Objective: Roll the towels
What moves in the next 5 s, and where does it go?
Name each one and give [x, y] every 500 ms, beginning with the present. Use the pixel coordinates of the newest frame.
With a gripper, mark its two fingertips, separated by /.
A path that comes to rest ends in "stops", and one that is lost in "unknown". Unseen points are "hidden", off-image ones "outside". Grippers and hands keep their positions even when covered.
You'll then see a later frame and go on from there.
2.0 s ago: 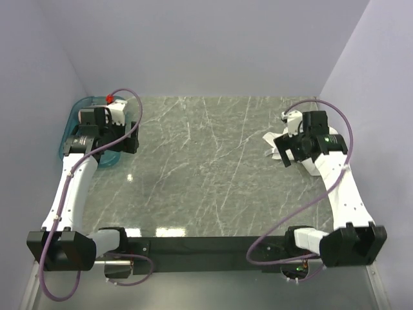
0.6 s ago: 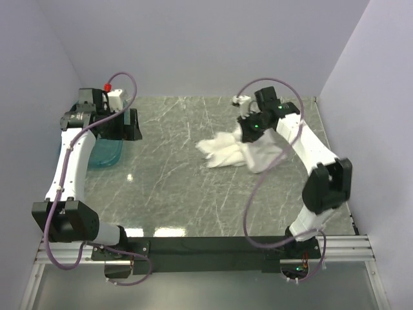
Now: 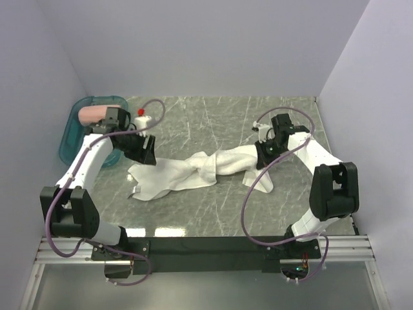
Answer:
white towel: [200, 170] [210, 167] [214, 168] [215, 168] [216, 168] [219, 163] [215, 165] [210, 175] [208, 166] stops
robot's left gripper: [144, 158]/[155, 163] [142, 173]/[150, 177] [144, 176]/[153, 181] [150, 182]/[159, 184] [156, 183]/[163, 183] [164, 160]/[164, 160] [158, 148]/[158, 148] [147, 161]/[147, 161] [131, 154]/[140, 155] [130, 168]/[138, 170] [132, 169]/[142, 170]
robot's right gripper: [258, 168]/[258, 168] [270, 153]/[270, 153] [265, 163]/[272, 160] [238, 147]/[248, 142] [227, 150]/[231, 149] [251, 131]/[251, 131] [264, 163]/[264, 163] [259, 179]/[259, 179] [250, 158]/[250, 158] [245, 188]/[247, 185] [256, 142]/[267, 138]

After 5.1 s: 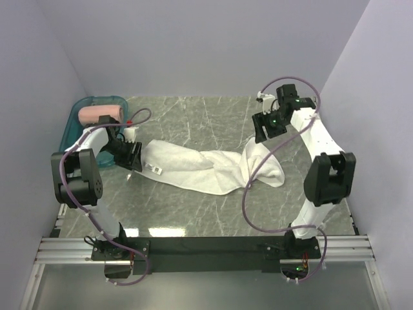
white towel: [210, 167] [210, 167] [210, 167] [213, 167] [215, 167] [224, 157] [230, 123] [248, 132] [244, 156] [235, 141] [226, 108]
robot's left gripper: [132, 169]/[142, 170] [136, 171]/[145, 172] [135, 168]/[145, 169] [133, 171]/[139, 171] [134, 172]/[142, 172] [140, 145]/[140, 145] [131, 113]/[131, 113] [130, 113]/[130, 113] [123, 129]/[124, 129] [130, 115]/[130, 115] [129, 70]/[129, 70]
robot's right gripper: [256, 142]/[268, 138] [251, 144]/[263, 140] [247, 148]/[255, 145] [260, 144]/[260, 144] [273, 144]/[273, 144] [284, 126]/[284, 126] [329, 83]/[329, 83] [346, 93]/[346, 93] [355, 123]/[355, 123] [332, 105]/[332, 105] [350, 56]/[350, 56]

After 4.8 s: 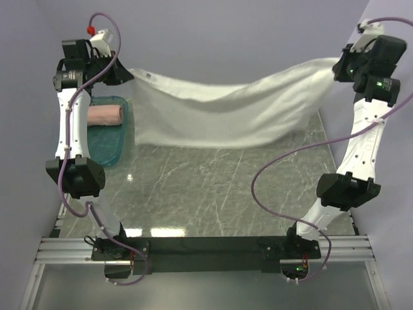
white towel: [228, 108] [223, 108] [219, 158] [218, 161] stops
robot's left gripper: [132, 76]/[132, 76] [137, 123]/[137, 123] [131, 178]/[133, 178] [123, 168]/[130, 172] [139, 175]/[145, 177] [140, 177]/[146, 178] [139, 173]/[146, 175] [135, 179]/[140, 180] [133, 183]/[136, 184] [136, 185]/[138, 185] [133, 193]/[134, 193]
robot's right gripper: [335, 67]/[335, 67] [321, 107]/[321, 107] [306, 180]/[312, 176] [309, 169]/[321, 161] [295, 187]/[302, 185] [304, 152]/[315, 148] [306, 186]/[312, 185] [307, 198]/[311, 198] [309, 197]/[313, 197] [316, 195]/[319, 195] [320, 199]/[322, 199]

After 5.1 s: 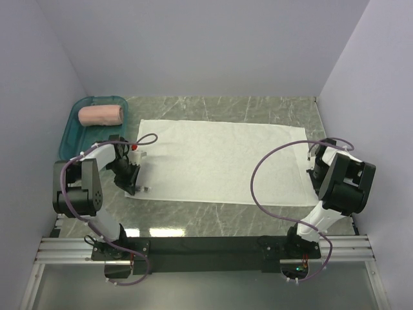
robot's left gripper: [132, 193]/[133, 194] [134, 171]/[141, 173] [135, 116]/[143, 119] [136, 110]/[144, 112] [137, 114]/[145, 116] [137, 115]/[146, 116] [136, 119]/[145, 121] [138, 118]/[145, 119] [140, 121]/[147, 122] [145, 120]/[147, 121] [144, 121]/[145, 121]
robot's right gripper: [321, 199]/[323, 199] [315, 183]/[328, 182] [313, 126]/[321, 126] [304, 130]/[309, 130] [301, 129]/[307, 130] [300, 129]/[306, 130] [303, 129]/[303, 129] [303, 128]/[303, 128] [303, 128]/[303, 128] [303, 128]/[303, 128] [309, 122]/[309, 122]

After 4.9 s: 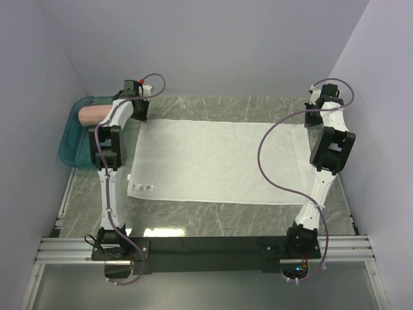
white towel: [222, 162] [223, 161] [224, 167] [225, 176] [225, 176] [225, 179] stops
robot's left gripper: [145, 120]/[146, 120] [139, 111]/[139, 111] [128, 132]/[129, 133] [129, 163]/[129, 164] [128, 167]/[129, 167] [122, 167]/[123, 168] [128, 186]/[128, 187] [126, 177]/[126, 177] [123, 184]/[124, 184] [127, 191]/[127, 192] [125, 179]/[126, 180]
robot's right gripper: [306, 126]/[306, 126] [314, 120]/[314, 120] [317, 137]/[317, 137] [316, 164]/[316, 164] [316, 170]/[316, 170] [321, 173]/[321, 173] [315, 189]/[315, 189] [321, 178]/[321, 178] [321, 190]/[321, 190] [320, 193]/[320, 193] [325, 181]/[325, 181]

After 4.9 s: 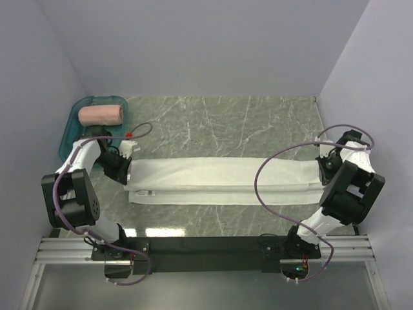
robot's left gripper: [125, 183]/[126, 183] [128, 188]/[129, 188] [126, 191]/[131, 195] [127, 167]/[132, 171] [139, 164]/[143, 166] [138, 160]/[142, 161] [134, 153]/[142, 156] stops
robot's right gripper: [324, 184]/[324, 184] [329, 181]/[329, 181] [322, 192]/[333, 189] [320, 167]/[328, 165] [312, 173]/[316, 173] [312, 172]/[316, 171] [315, 167]/[323, 166] [318, 192]/[325, 193] [319, 194]/[327, 195] [320, 195]/[326, 197] [325, 196]/[325, 196]

